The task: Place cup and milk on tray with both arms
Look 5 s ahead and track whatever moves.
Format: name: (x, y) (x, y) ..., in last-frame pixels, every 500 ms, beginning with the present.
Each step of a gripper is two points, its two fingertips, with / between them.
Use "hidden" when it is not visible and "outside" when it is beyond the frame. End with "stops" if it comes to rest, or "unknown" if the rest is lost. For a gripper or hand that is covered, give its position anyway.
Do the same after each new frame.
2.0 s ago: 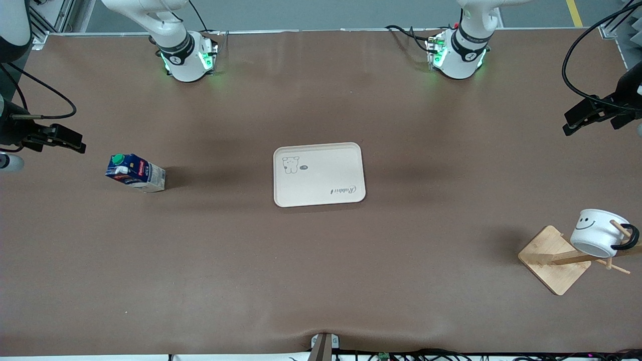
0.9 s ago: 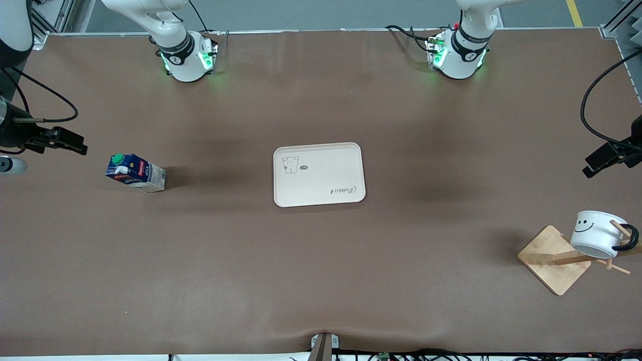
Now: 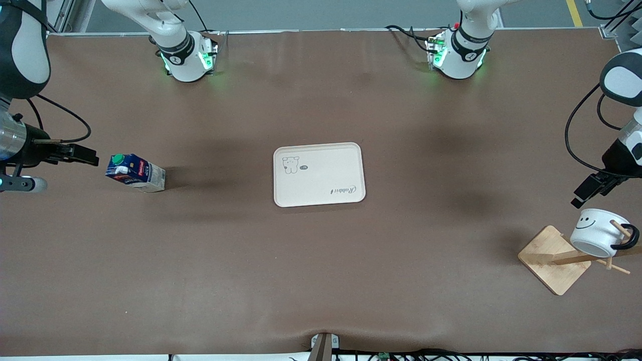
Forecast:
white smiley mug: (601, 233) (601, 233) (601, 234) (603, 234) (600, 234) (595, 231) (588, 228) (567, 217) (506, 200) (425, 181) (365, 168)
robot's left gripper: (578, 205)/(601, 193) (593, 207)/(621, 198) (589, 218)/(616, 208) (583, 218)/(601, 214) (575, 220)/(578, 220) (570, 221)/(573, 221) (563, 215)/(567, 215) (550, 201)/(553, 201) (484, 187)/(486, 186) (399, 166)/(401, 164) (339, 154)/(341, 152)
robot's right gripper: (59, 160)/(96, 162) (67, 166)/(103, 167) (65, 171)/(100, 174) (66, 173)/(100, 177) (70, 177)/(103, 181) (73, 177)/(105, 180) (83, 178)/(114, 182) (93, 174)/(123, 177) (101, 171)/(130, 174) (108, 171)/(136, 174) (110, 171)/(136, 174)

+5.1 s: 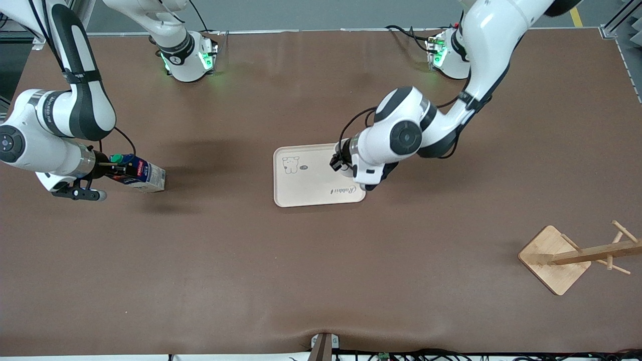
blue and white milk carton: (135, 172) (136, 167) (140, 163) (168, 163) (232, 153) (271, 154) (290, 156) stops
robot's left gripper: (335, 156)/(337, 154) (331, 161)/(333, 159) (329, 161)/(331, 159) (325, 170)/(337, 157) (355, 187)/(376, 165) (418, 193)/(445, 172) (498, 186)/(532, 171) (548, 159)/(590, 149) (569, 144)/(613, 135) (559, 128)/(603, 119) (552, 121)/(594, 112)
robot's right gripper: (112, 171)/(134, 173) (110, 165)/(128, 167) (116, 162)/(136, 165) (142, 163)/(163, 165) (213, 145)/(233, 150) (258, 144)/(277, 150) (281, 143)/(299, 150) (285, 151)/(303, 158) (282, 149)/(310, 157) (275, 140)/(305, 150) (249, 139)/(282, 150)

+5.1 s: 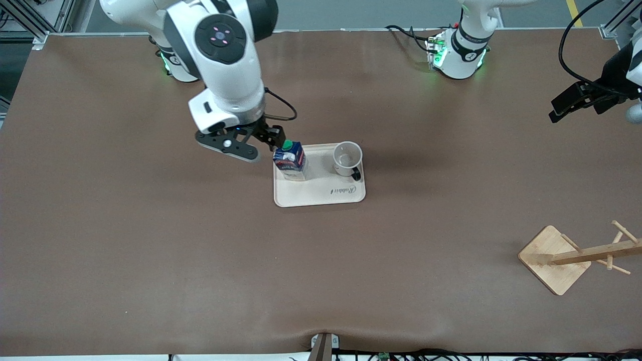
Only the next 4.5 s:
robot's left gripper: (553, 119)/(594, 111) (543, 112)/(584, 104) (548, 114)/(589, 106) (548, 116)/(589, 108) (545, 125)/(586, 117) (543, 126)/(584, 119) (544, 124)/(584, 117) (542, 120)/(583, 113) (539, 121)/(580, 114) (539, 125)/(581, 121)
robot's right gripper: (237, 136)/(271, 147) (191, 135)/(228, 142) (128, 138)/(167, 137) (65, 137)/(105, 132) (47, 135)/(86, 130) (37, 141)/(77, 136) (34, 149)/(75, 144) stops

